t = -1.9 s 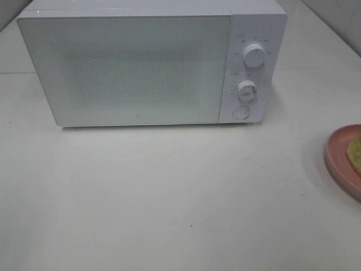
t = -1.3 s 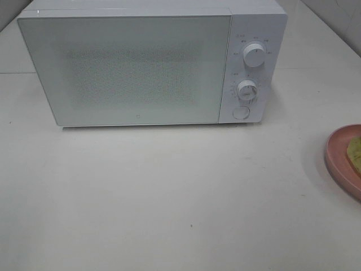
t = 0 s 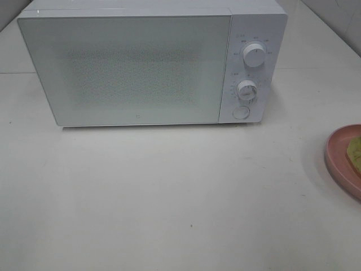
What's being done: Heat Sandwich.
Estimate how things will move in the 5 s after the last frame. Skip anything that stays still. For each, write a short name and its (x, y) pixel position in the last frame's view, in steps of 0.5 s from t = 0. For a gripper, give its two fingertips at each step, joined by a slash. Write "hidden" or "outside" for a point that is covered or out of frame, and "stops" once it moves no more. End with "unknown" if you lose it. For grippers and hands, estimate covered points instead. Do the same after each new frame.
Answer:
black robot gripper: outside outside outside (350, 78)/(354, 78) (330, 82)/(335, 82) (296, 88)/(304, 88) (277, 99)/(285, 99) (258, 117)/(265, 118) (254, 120)/(261, 121) (261, 111)/(268, 108) (266, 112)/(271, 107)

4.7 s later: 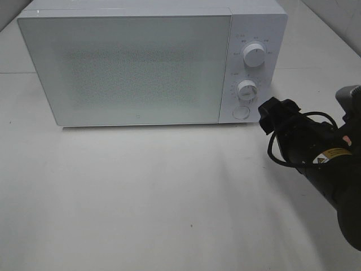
white microwave door: (130, 71) (130, 71) (130, 71) (130, 71) (130, 71) (130, 71) (130, 71) (130, 71) (123, 83) (101, 112) (80, 126)
black robot gripper: (265, 107)/(271, 102) (267, 116)/(271, 111) (270, 125)/(272, 120) (266, 130)/(267, 125) (251, 126)/(252, 122) (242, 120)/(242, 116) (241, 116)/(241, 112) stops

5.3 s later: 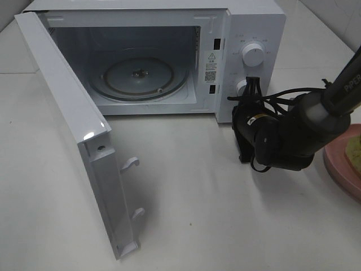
black robot gripper: (239, 114)/(239, 111) (239, 114)/(240, 110) (241, 123)/(242, 119) (245, 141)/(248, 138) (258, 162)/(264, 159) (288, 179)/(303, 176) (305, 169)/(336, 161) (313, 163)/(356, 152) (309, 168)/(357, 156) (314, 176)/(355, 163) (320, 179)/(350, 167)

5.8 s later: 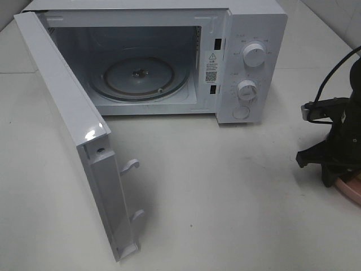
pink plate: (360, 167) (360, 167) (360, 167) (360, 166) hidden hidden hidden hidden hidden (334, 164) (317, 160)
sandwich: hidden hidden hidden hidden hidden hidden hidden hidden hidden (342, 148) (324, 141)
black robot gripper: (328, 184)/(343, 173) (331, 183)/(343, 173) (333, 182)/(343, 173) (339, 184)/(347, 175) (344, 187)/(351, 178) (348, 191)/(354, 181) (352, 194)/(357, 183) (354, 197)/(358, 185) (343, 195)/(346, 182) (328, 191)/(331, 177) (316, 184)/(318, 169)

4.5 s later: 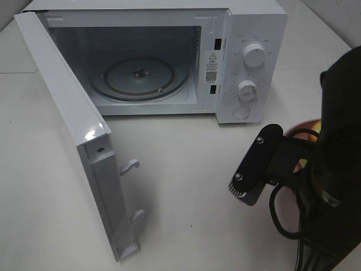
pink plate: (334, 164) (317, 160) (280, 155) (254, 149) (237, 139) (225, 128) (214, 132) (204, 133) (192, 129) (173, 118) (156, 105)
sandwich: (342, 148) (324, 141) (286, 138) (257, 134) (237, 125) (220, 115) (209, 119) (197, 120) (186, 116) (167, 106) (151, 93)
black robot gripper: (328, 191)/(331, 177) (316, 184)/(318, 169) (296, 168)/(299, 151) (277, 157)/(279, 138) (263, 142)/(262, 124) (253, 127)/(251, 109) (246, 125)/(243, 107) (237, 122)/(233, 105) (224, 117)/(220, 101) (202, 105)/(198, 90) (183, 92)/(179, 78)

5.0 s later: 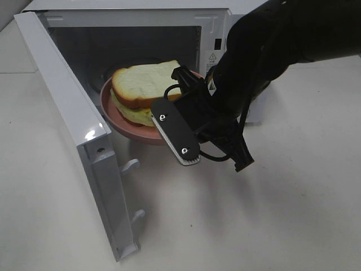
pink plate: (156, 105) (148, 103) (139, 96) (133, 85) (134, 81) (135, 76) (137, 72) stops
sandwich: (151, 93) (144, 92) (135, 88) (129, 78) (129, 74) (130, 68) (134, 64) (136, 64) (136, 66) stops
black robot gripper: (183, 92)/(179, 78) (173, 90)/(169, 77) (161, 84)/(157, 72) (152, 75)/(148, 63) (150, 72)/(147, 60) (149, 68)/(146, 57) (150, 66)/(148, 55) (151, 68)/(149, 54) (151, 73)/(149, 54) (151, 77)/(149, 53) (151, 79)/(149, 53)

